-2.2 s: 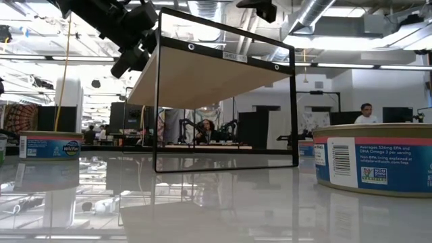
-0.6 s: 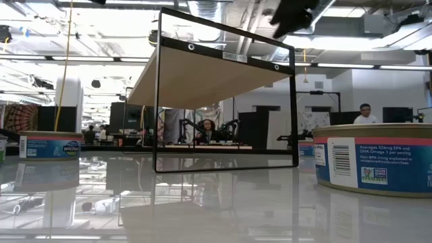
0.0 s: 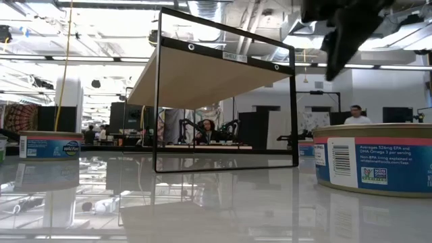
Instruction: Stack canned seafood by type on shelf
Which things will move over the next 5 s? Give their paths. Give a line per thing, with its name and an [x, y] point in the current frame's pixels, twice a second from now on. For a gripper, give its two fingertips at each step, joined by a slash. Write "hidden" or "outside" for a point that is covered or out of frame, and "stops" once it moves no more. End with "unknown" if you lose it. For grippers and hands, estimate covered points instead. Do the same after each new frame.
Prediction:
blue tuna can: [310, 148] [310, 148] [310, 148] [310, 148] [310, 148] [310, 148] [312, 148] [315, 149] [322, 149] [320, 147] [309, 141]
robot's right gripper: [343, 68]/[332, 80] [369, 69]/[352, 87] [340, 109]/[337, 111] [305, 119]/[307, 114] [312, 142]/[312, 134] [312, 148]/[311, 144] [315, 149]/[314, 146] [324, 142]/[324, 140] [319, 125]/[320, 124] [324, 141]/[325, 142] [333, 149]/[334, 149]

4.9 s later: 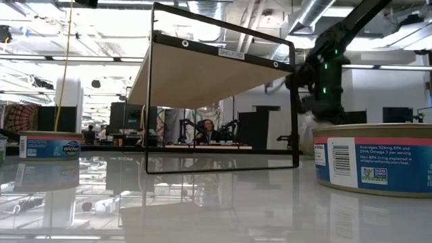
blue tuna can: [313, 140] [297, 142] [295, 142] [300, 140] [302, 129] [291, 93] [245, 32] [212, 28] [209, 45] [213, 47] [216, 48]
robot's left gripper: outside outside outside outside outside outside outside outside outside outside [120, 4]/outside
robot's right gripper: [328, 149]/[328, 149] [334, 140]/[335, 140] [297, 115]/[301, 116] [297, 134]/[305, 131] [309, 135]/[311, 132] [296, 85]/[291, 79] [255, 42]/[248, 29] [224, 34]/[218, 23] [221, 38]/[210, 26] [232, 32]/[223, 32] [233, 35]/[222, 40]

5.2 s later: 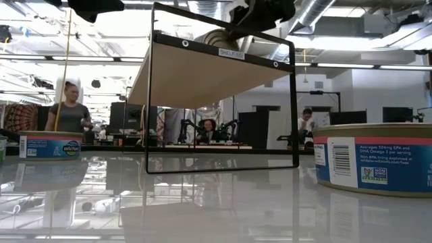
blue tuna can: [217, 48] [218, 48] [218, 49] [218, 49] [220, 43] [220, 47] [220, 52] [186, 42] [182, 42] [187, 47] [184, 44]
robot's left gripper: [121, 4]/outside [119, 2]/outside [125, 3]/outside [122, 8]/outside [122, 8]/outside [122, 5]/outside [121, 4]/outside [115, 12]/outside [144, 32]/[135, 25] [164, 38]/[156, 31] [168, 34]/[158, 25]
robot's right gripper: [229, 39]/[218, 42] [226, 11]/[214, 18] [213, 25]/[201, 31] [218, 41]/[203, 45] outside/[194, 3] [221, 24]/[226, 37] [229, 81]/[237, 82] [227, 60]/[236, 63] [221, 42]/[223, 50] [202, 61]/[205, 65] [201, 53]/[200, 59]

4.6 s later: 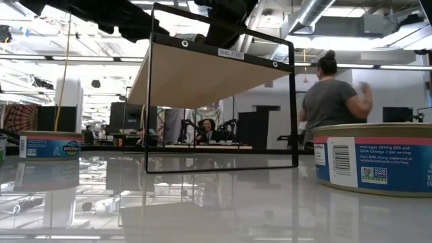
blue tuna can: [188, 49] [183, 43] [180, 39] [180, 38] [184, 38] [187, 40] [186, 41] [190, 42] [202, 41] [204, 41] [206, 41]
robot's left gripper: [166, 33]/[157, 25] [168, 34]/[158, 26] [167, 32]/[156, 22] [166, 29]/[154, 17] [176, 25]/[165, 13] [165, 23]/[155, 15] [169, 26]/[167, 28] [181, 39]/[181, 43] [189, 32]/[189, 35] [193, 27]/[192, 29] [193, 28]/[191, 30]
robot's right gripper: [202, 60]/[205, 64] [202, 49]/[201, 55] [212, 45]/[204, 47] [210, 23]/[199, 24] [227, 48]/[222, 53] [205, 65]/[204, 69] [195, 74]/[195, 79] [196, 66]/[195, 74] [199, 74]/[199, 76] [202, 71]/[202, 75] [212, 72]/[213, 71]

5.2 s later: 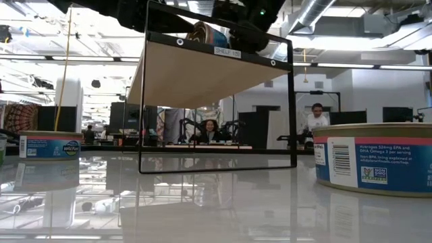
blue tuna can: [207, 41] [207, 42] [206, 42] [206, 43] [208, 43] [211, 44] [210, 44] [210, 44] [209, 44] [195, 41] [193, 42]
robot's left gripper: [193, 28]/[191, 29] [195, 24]/[194, 25] [197, 31]/[196, 31] [198, 30]/[197, 30] [197, 29]/[196, 30] [188, 14]/[185, 14] [182, 15]/[178, 14] outside outside outside outside
robot's right gripper: [224, 81]/[222, 79] [206, 63]/[205, 70] [212, 53]/[207, 67] [216, 53]/[210, 65] [231, 63]/[227, 72] [239, 41]/[237, 54] [228, 21]/[232, 38] [205, 14]/[227, 32] [195, 43]/[220, 54] [198, 47]/[210, 55] [197, 41]/[203, 56]

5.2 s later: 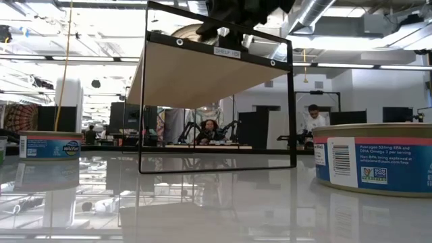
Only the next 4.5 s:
blue tuna can: [192, 42] [201, 44] hidden hidden hidden hidden hidden hidden hidden hidden
blue tuna can: [51, 146] [51, 146] [51, 146] [51, 146] [51, 146] [45, 143] [32, 136] [19, 130] hidden hidden
robot's left gripper: outside outside outside [119, 35]/[97, 28] [76, 99]/[55, 98] [63, 131]/[52, 138] [43, 142]/[43, 142] [36, 137]/[36, 137] [71, 42]/[68, 40] outside
robot's right gripper: [199, 34]/[204, 55] [208, 33]/[213, 60] [211, 41]/[217, 68] [228, 37]/[232, 58] [234, 15]/[239, 27] [237, 22]/[241, 33] [237, 22]/[242, 34] [237, 22]/[242, 34] [232, 24]/[239, 33] [227, 17]/[236, 30]

